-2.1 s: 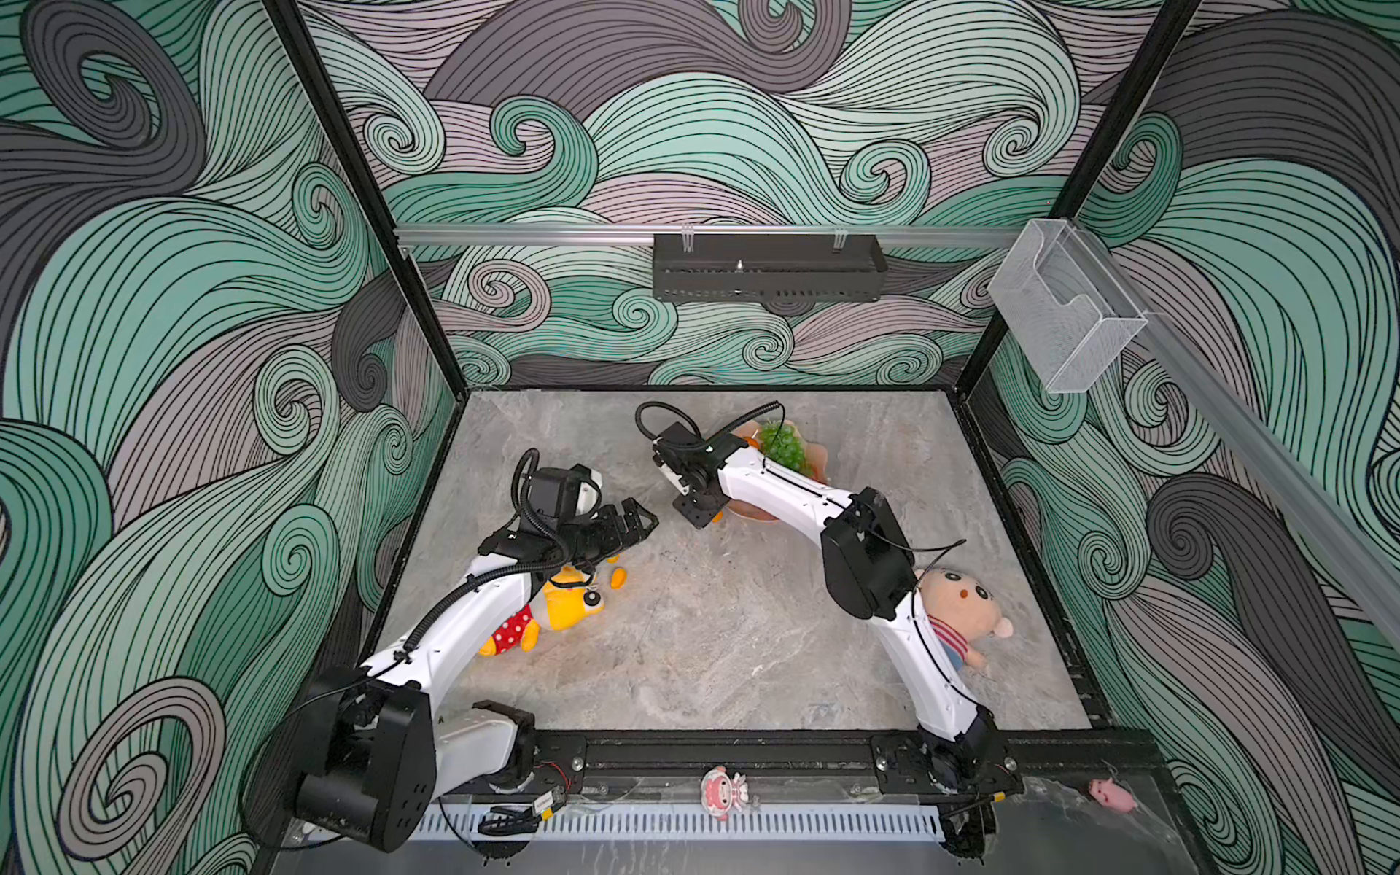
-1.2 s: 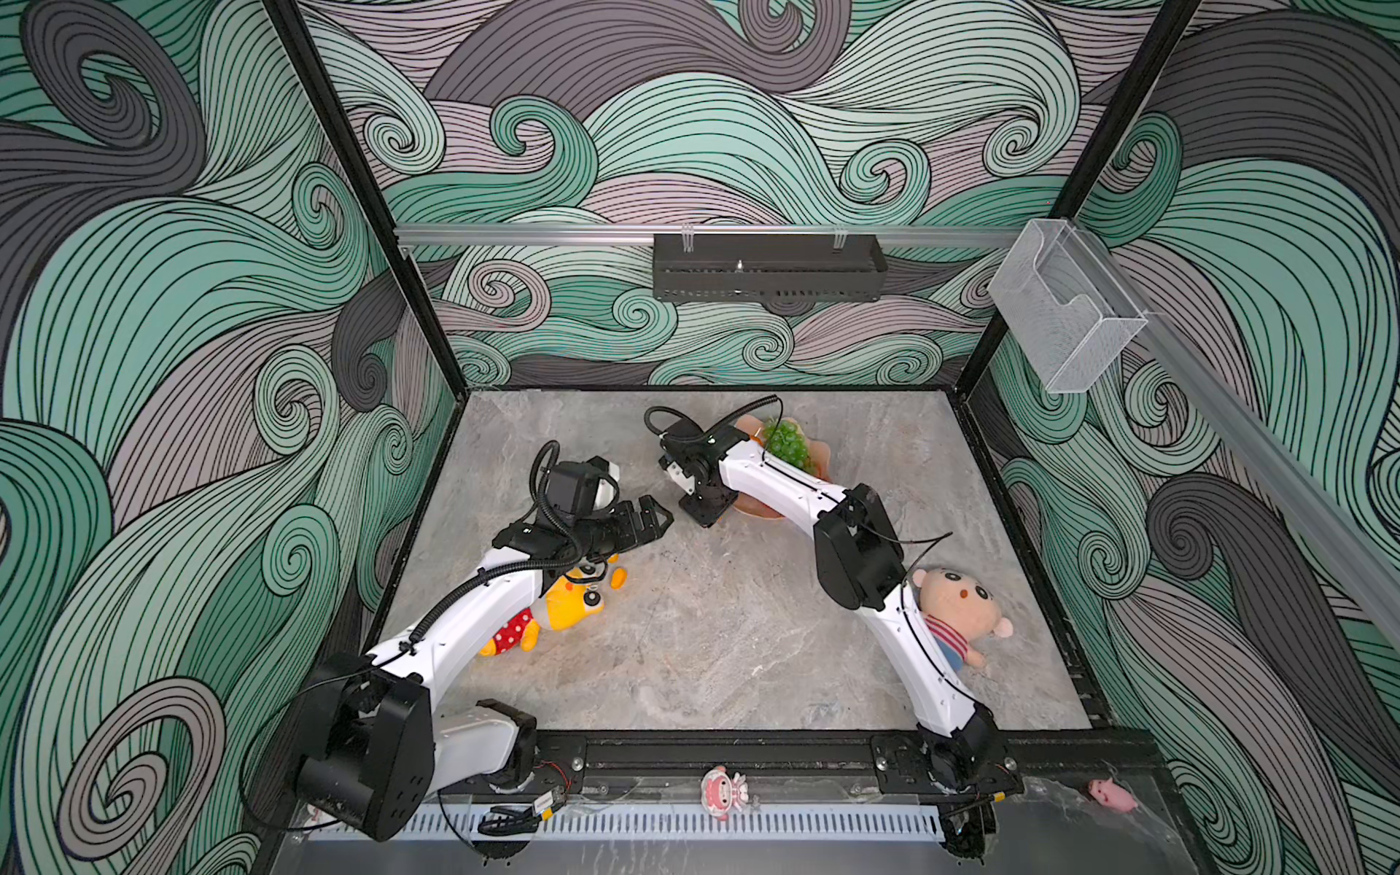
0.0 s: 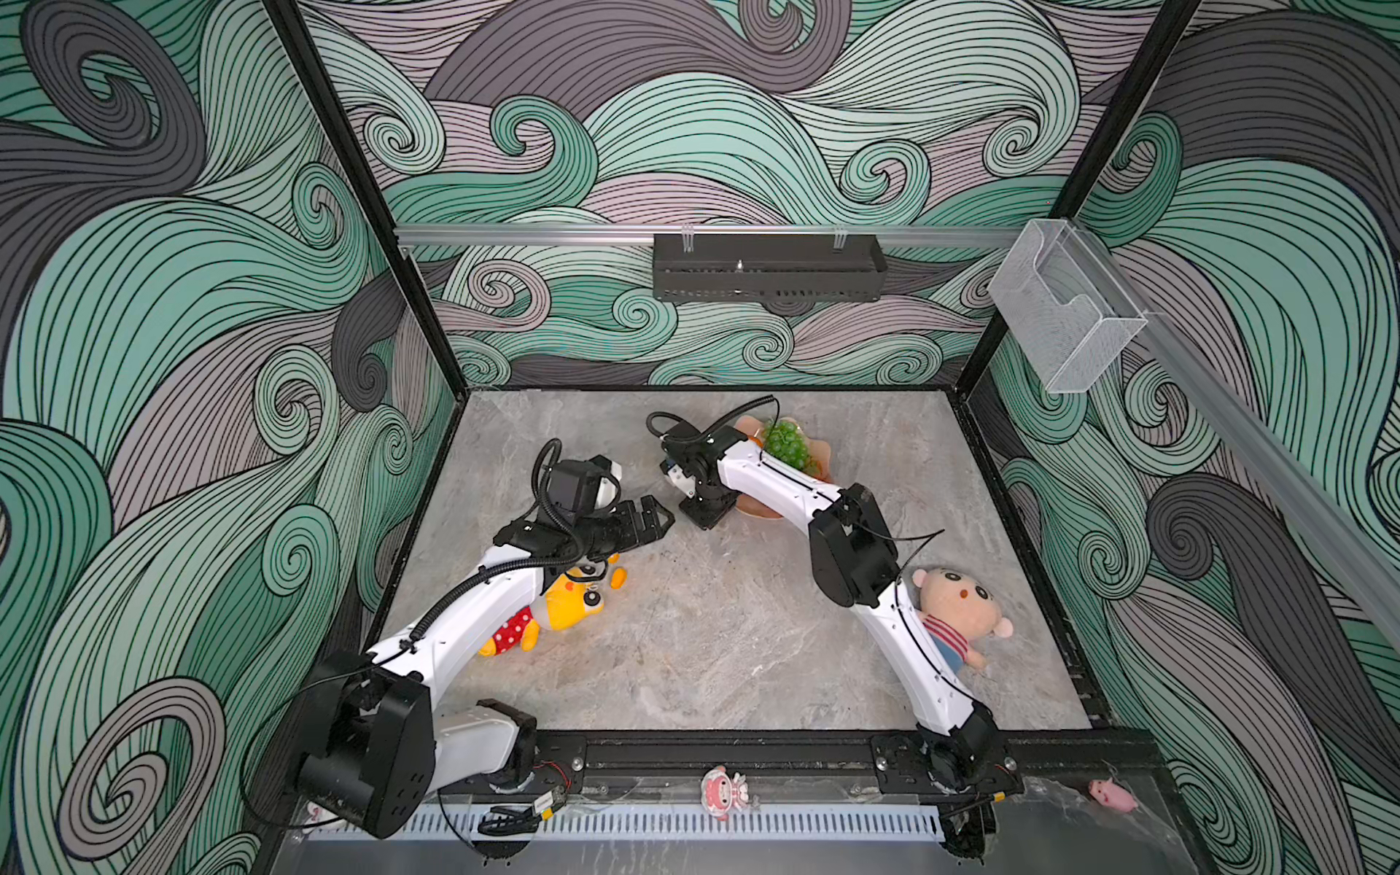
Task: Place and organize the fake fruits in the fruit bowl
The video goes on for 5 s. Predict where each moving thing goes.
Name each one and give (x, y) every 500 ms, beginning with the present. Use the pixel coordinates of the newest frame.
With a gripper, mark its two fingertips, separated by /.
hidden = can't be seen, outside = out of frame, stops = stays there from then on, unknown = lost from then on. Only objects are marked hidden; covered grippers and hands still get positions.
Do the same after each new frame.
robot's left gripper: (631, 536)/(674, 519) (626, 519)/(670, 501) (653, 490)/(698, 477) (685, 492)/(732, 485) (687, 495)/(735, 489) (687, 495)/(734, 489) (672, 489)/(722, 485) (619, 537)/(672, 532) (562, 551)/(610, 528) (546, 558)/(584, 524) (544, 563)/(580, 527)
robot's right gripper: (706, 523)/(714, 515) (694, 520)/(702, 513) (717, 475)/(725, 471) (738, 475)/(746, 471) (741, 488)/(750, 483) (740, 489)/(754, 483) (741, 486)/(757, 479) (707, 515)/(725, 509) (666, 540)/(684, 538) (633, 555)/(652, 554) (613, 571)/(635, 571)

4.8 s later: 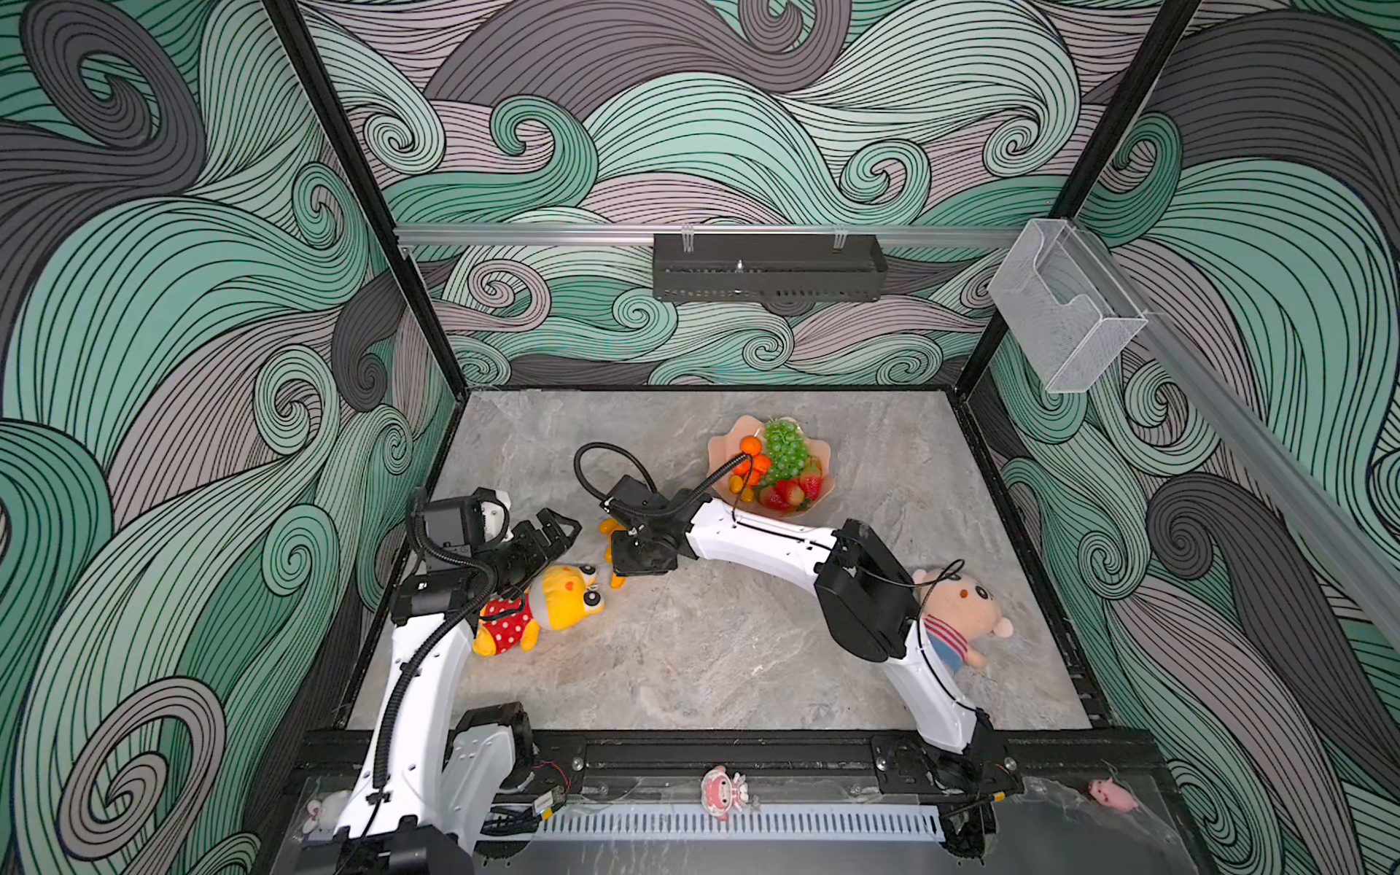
robot's left gripper: (543, 561)/(580, 525) (545, 563)/(581, 528) (546, 565)/(582, 530) (546, 564)/(582, 529) (547, 564)/(582, 529) (562, 557)/(597, 526) (604, 565)/(643, 541) (641, 545)/(683, 526) (676, 512)/(719, 496) (687, 491)/(729, 477) (686, 491)/(728, 478)
robot's right gripper: (617, 566)/(637, 565) (609, 569)/(630, 568) (611, 575)/(631, 574) (611, 578)/(628, 577) (614, 579)/(625, 578) (633, 588)/(642, 588) (675, 581)/(685, 580) (732, 536)/(741, 536) (776, 499)/(786, 501) (756, 488)/(765, 488) (751, 494)/(762, 494)

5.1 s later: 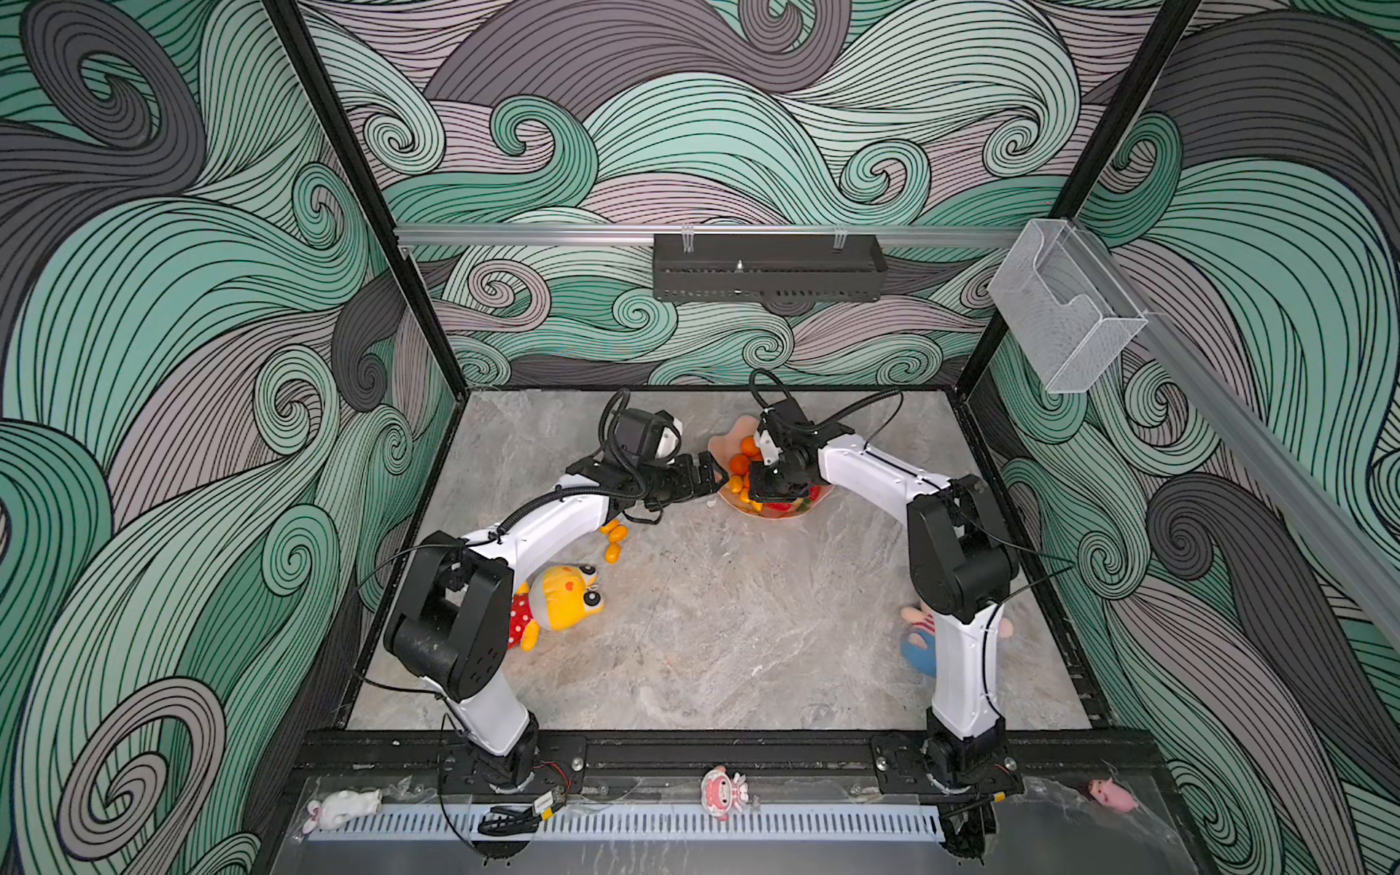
robot's left gripper: (686, 491)/(728, 478) (682, 488)/(726, 476) (648, 496)/(695, 486) (593, 520)/(641, 502) (560, 532)/(604, 505) (549, 537)/(591, 506) stops
robot's right gripper: (750, 495)/(762, 495) (750, 490)/(765, 490) (731, 497)/(749, 495) (676, 528)/(691, 522) (648, 542)/(661, 537) (629, 550)/(642, 546) (622, 551)/(635, 548) (611, 548)/(626, 544) (602, 544)/(623, 539) (608, 551)/(625, 546) (614, 553)/(625, 550)

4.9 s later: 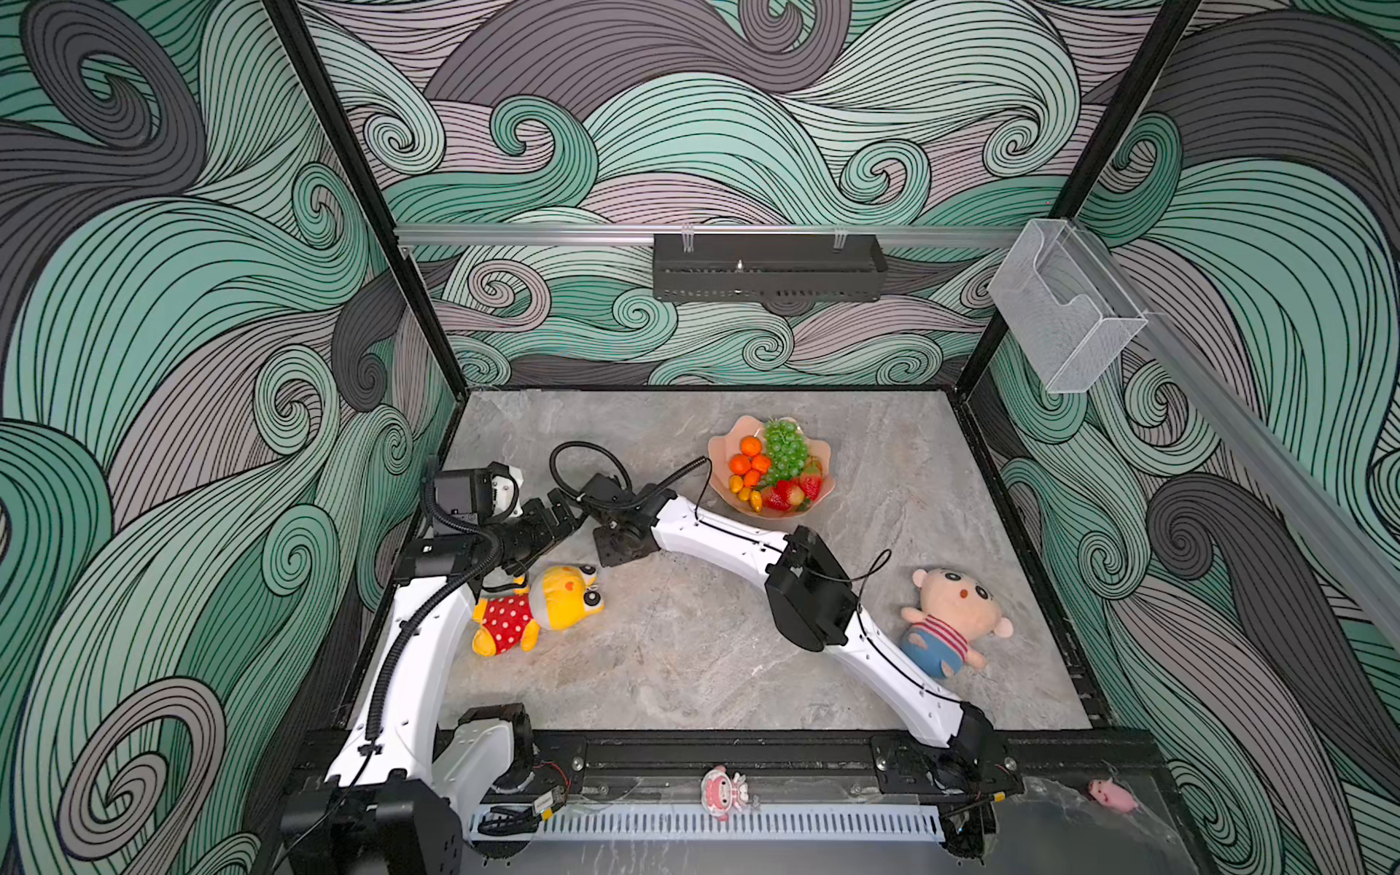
robot's left gripper: (550, 542)/(589, 510) (565, 545)/(601, 513) (612, 531)/(652, 511) (644, 528)/(686, 510) (666, 498)/(708, 480) (668, 493)/(710, 475) (667, 492)/(710, 474) (666, 492)/(709, 474) (631, 491)/(678, 474) (569, 521)/(616, 497) (544, 531)/(584, 498)
robot's right gripper: (613, 552)/(624, 549) (637, 565)/(646, 563) (692, 545)/(702, 544) (742, 514)/(751, 513) (751, 481)/(759, 481) (736, 479)/(745, 478) (736, 478)/(748, 477) (736, 477)/(751, 476) (726, 467)/(746, 464) (674, 493)/(695, 486) (630, 514)/(648, 508)

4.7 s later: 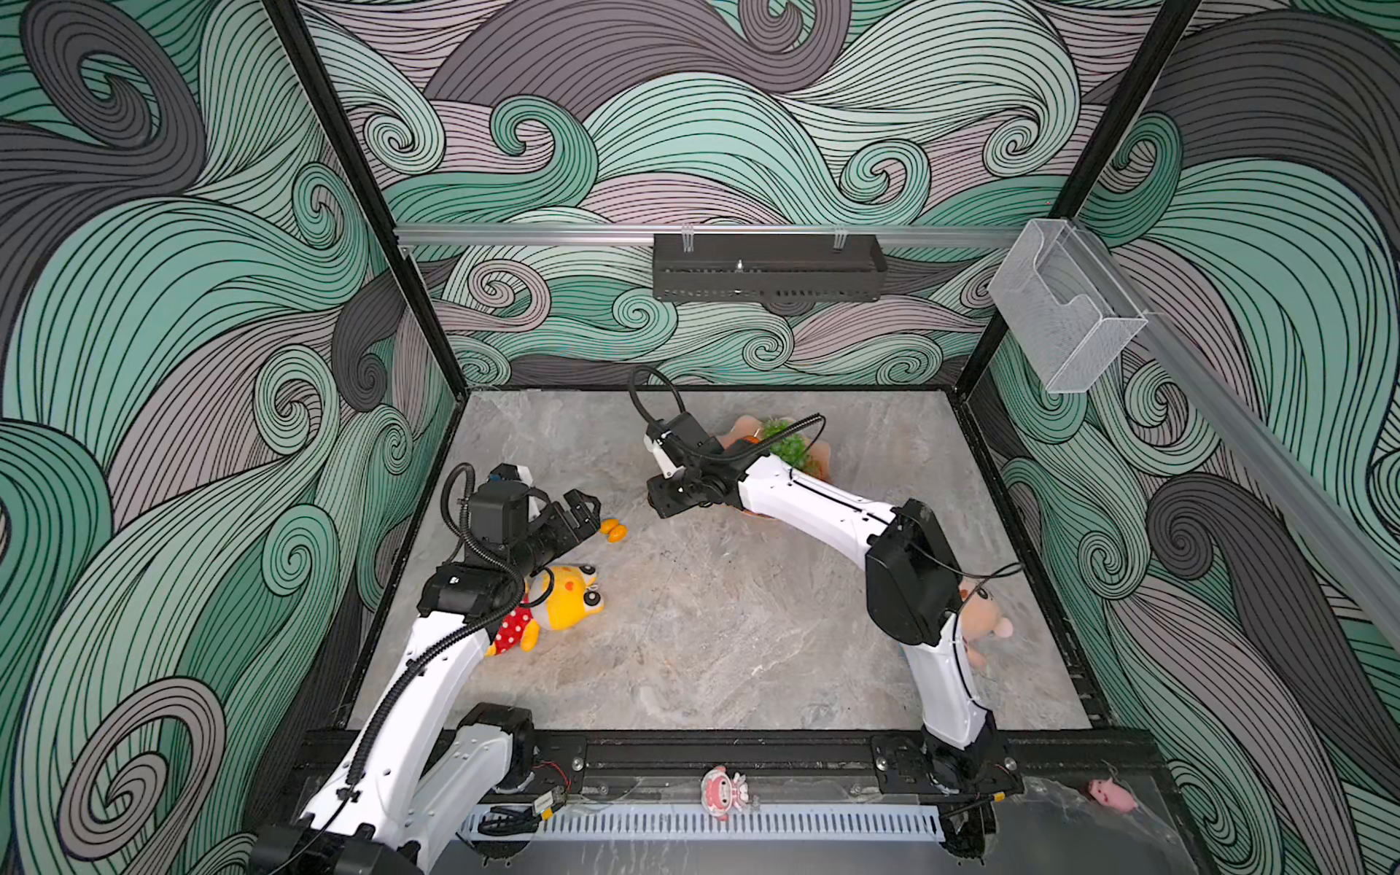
robot's left gripper: (556, 532)/(599, 502) (539, 533)/(577, 497) (537, 533)/(572, 497) (538, 533)/(573, 496) (539, 533)/(573, 496) (540, 534)/(573, 497) (540, 535)/(574, 497) (540, 535)/(574, 498) (551, 536)/(583, 499) (600, 537)/(637, 508) (645, 503)/(685, 480)
robot's right gripper: (650, 500)/(669, 492) (621, 522)/(641, 517) (614, 522)/(634, 522) (611, 527)/(631, 527) (612, 528)/(627, 529) (613, 531)/(628, 532) (611, 536)/(628, 537) (611, 539)/(625, 540) (619, 544)/(630, 545) (672, 527)/(682, 529) (735, 489)/(744, 491)

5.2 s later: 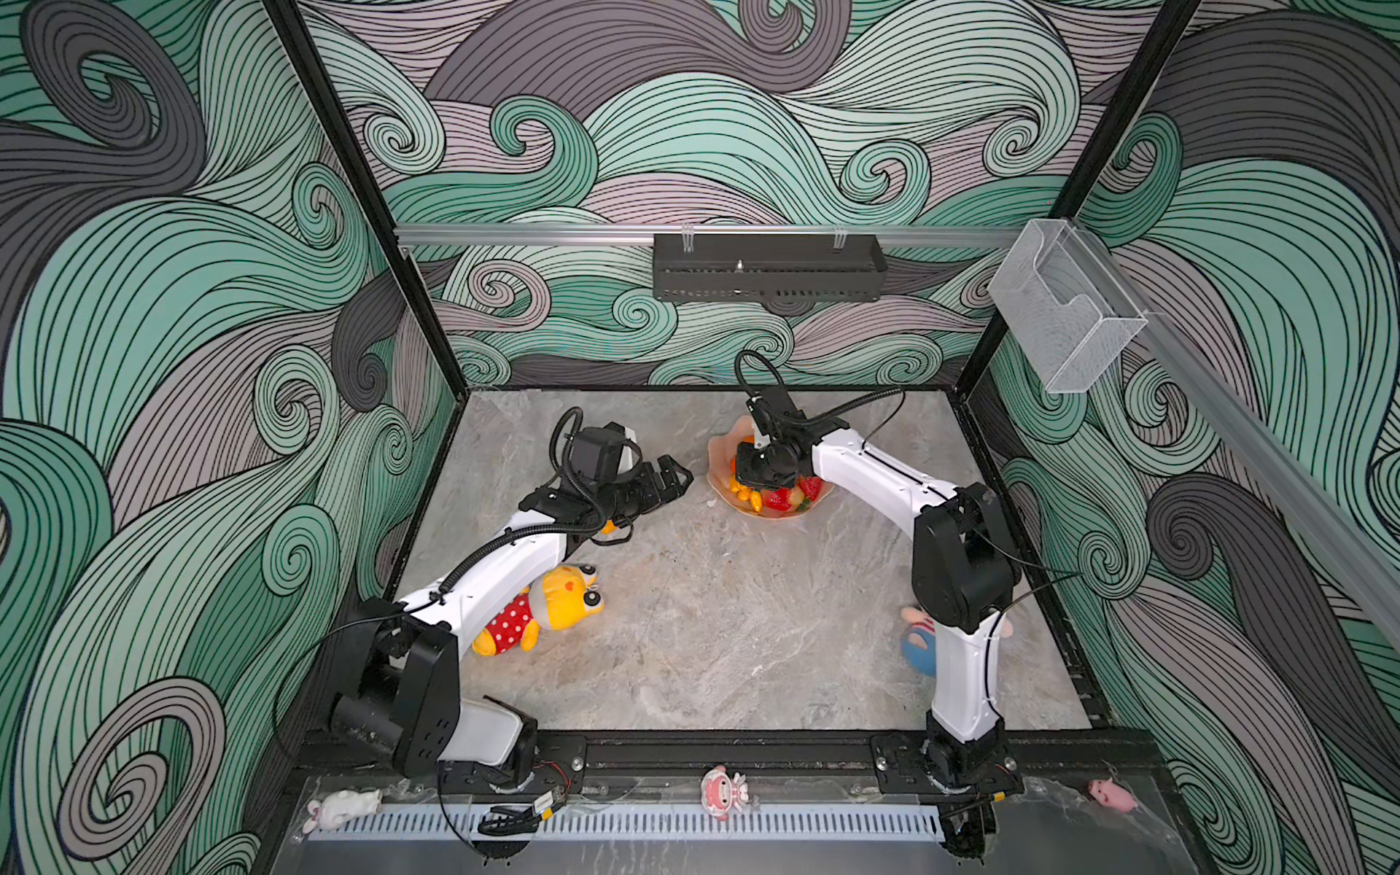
robot's left gripper: (652, 499)/(693, 477) (652, 495)/(693, 474) (651, 495)/(692, 474) (630, 495)/(675, 475) (568, 514)/(612, 488) (546, 523)/(586, 491) (534, 523)/(572, 488) stops
robot's right gripper: (737, 478)/(747, 479) (727, 476)/(738, 477) (727, 480)/(740, 482) (721, 475)/(737, 475) (680, 480)/(700, 478) (634, 503)/(654, 502) (606, 510)/(626, 510) (599, 515)/(623, 518) (597, 525)/(621, 529) stops

